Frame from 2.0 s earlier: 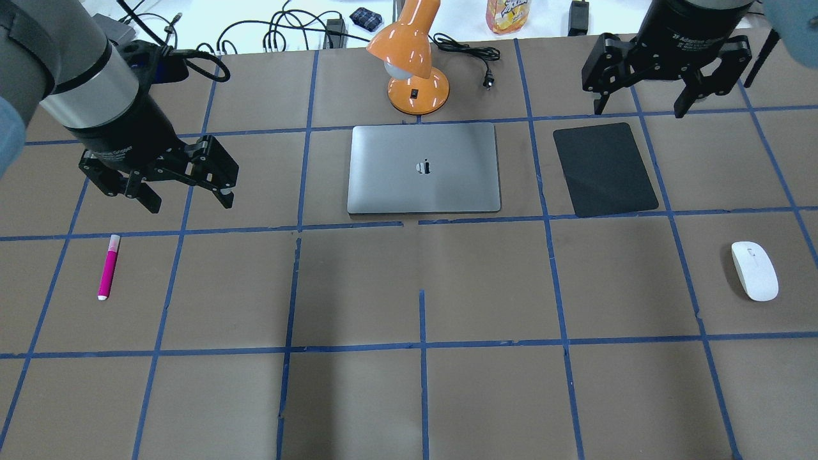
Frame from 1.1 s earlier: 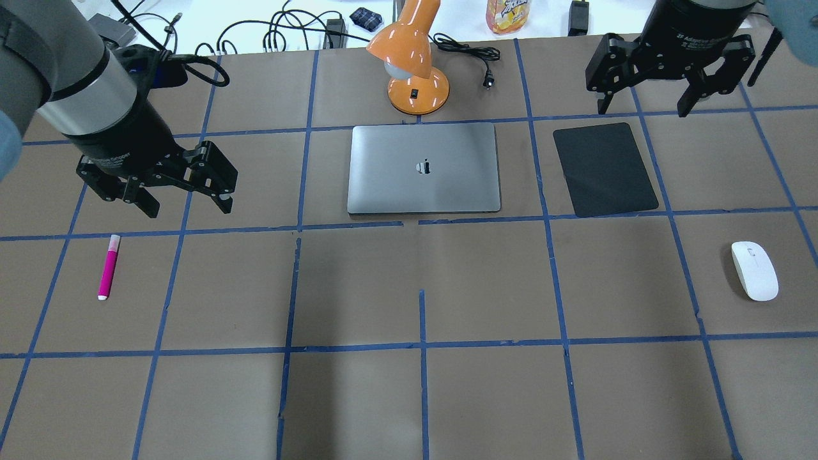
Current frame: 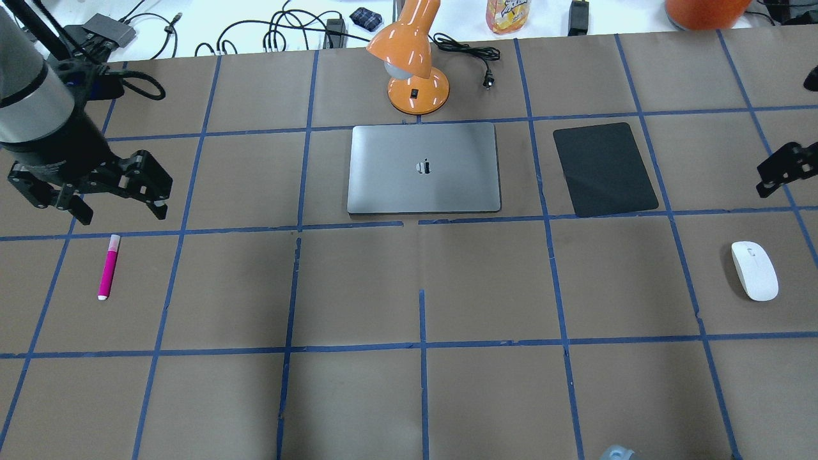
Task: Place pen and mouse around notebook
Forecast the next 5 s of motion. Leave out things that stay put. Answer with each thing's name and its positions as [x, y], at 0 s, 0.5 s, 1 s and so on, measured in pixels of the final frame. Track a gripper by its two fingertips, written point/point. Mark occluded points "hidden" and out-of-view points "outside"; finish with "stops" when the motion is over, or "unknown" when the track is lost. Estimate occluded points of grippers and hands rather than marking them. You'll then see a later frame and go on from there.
pink pen: [109, 267] [109, 267] [109, 267] [109, 267] [109, 267] [109, 267] [109, 267] [105, 264] [109, 254] [149, 237] [190, 220]
white computer mouse: [754, 271] [754, 271] [754, 271] [755, 271] [747, 260] [712, 221] [660, 184] [609, 163] stops
robot's left gripper: [95, 220]/[163, 215] [21, 231]/[86, 221] [22, 256]/[78, 251] [56, 268]/[104, 261] [71, 271]/[116, 263] [83, 273]/[123, 267] [96, 276]/[123, 271] [105, 272]/[113, 271] [97, 265]/[105, 263] [122, 243]/[131, 239] [185, 228]/[192, 223]
robot's right gripper: [765, 190]/outside [732, 250]/[784, 248] [737, 270]/[787, 270] [736, 275]/[782, 276] [741, 275]/[774, 276] [724, 239]/[757, 239] [638, 185]/[668, 182] [592, 167]/[619, 164] [590, 169]/[618, 168] [591, 168]/[627, 167] [599, 143]/[647, 143]

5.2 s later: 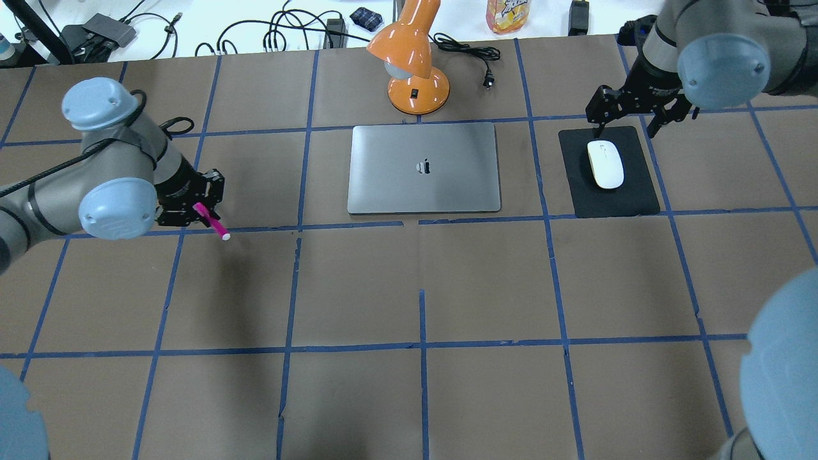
pink pen: [206, 213] [282, 226] [358, 239] [407, 250] [421, 254] [424, 258] stops
robot's left gripper: [220, 223]/[227, 217] [310, 227]/[314, 220] [376, 243]/[378, 235] [411, 258]/[412, 250] [427, 258]/[428, 250] [427, 263]/[429, 252] [404, 254]/[419, 215] [330, 212]/[365, 179] [268, 190]/[315, 167] [208, 192]/[264, 176] [160, 206]/[223, 200]
robot's right gripper: [595, 130]/[647, 131] [573, 125]/[639, 131] [574, 119]/[645, 126] stops

